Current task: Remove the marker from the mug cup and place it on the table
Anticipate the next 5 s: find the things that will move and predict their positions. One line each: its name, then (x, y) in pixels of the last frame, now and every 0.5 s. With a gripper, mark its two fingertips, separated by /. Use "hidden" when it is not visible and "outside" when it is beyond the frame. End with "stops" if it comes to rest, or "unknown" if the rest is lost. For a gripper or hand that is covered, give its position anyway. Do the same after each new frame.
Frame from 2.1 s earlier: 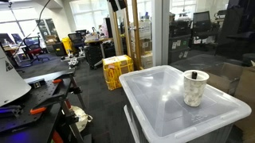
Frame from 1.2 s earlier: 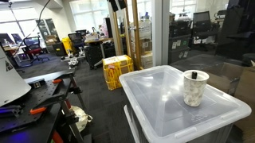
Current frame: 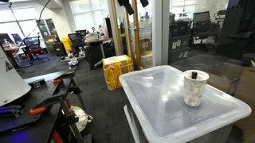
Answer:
gripper: (147, 5)/(133, 14) (166, 1)/(146, 15) (181, 5)/(155, 17) (192, 21)/(163, 29) (193, 38)/(165, 43) (195, 48)/(167, 50) (198, 49)/(170, 52) (196, 52)/(169, 54) (199, 56)/(171, 58) (201, 62)/(177, 63) (199, 64)/(180, 65)

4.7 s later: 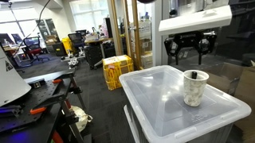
gripper: (200, 63)/(179, 64) (200, 65)/(182, 66) (199, 67)/(184, 68) (200, 69)/(187, 70) (200, 71)/(189, 71) (199, 73)/(189, 73) (199, 74)/(191, 74) (200, 76)/(191, 76) (199, 78)/(191, 78) stops

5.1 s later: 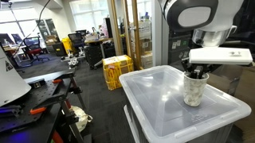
black and grey marker: (193, 88) (193, 88) (193, 88) (193, 88) (194, 86) (194, 79) (192, 70) (188, 61) (183, 55) (175, 53) (167, 50)
gripper: (200, 78)/(191, 78) (199, 77)/(191, 77) (197, 77)/(192, 77) (197, 77)/(192, 77) (199, 75)/(194, 75) (201, 69)/(196, 69) (197, 60)/(192, 60) (192, 50)/(187, 51) (186, 42)/(181, 44) (178, 37)/(173, 38) (169, 38)/(165, 39)

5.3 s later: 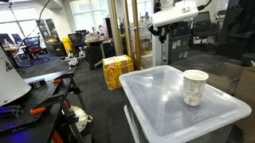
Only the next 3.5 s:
black and grey marker: (163, 49) (159, 51) (155, 53) (154, 54) (156, 54) (157, 59) (157, 66) (157, 74)
gripper: (165, 40)/(161, 41) (158, 43)/(155, 44) (156, 47)/(152, 47) (157, 46)/(153, 46) (160, 46)/(157, 46) (160, 50)/(158, 49) (160, 52)/(158, 51) (162, 52)/(155, 50)

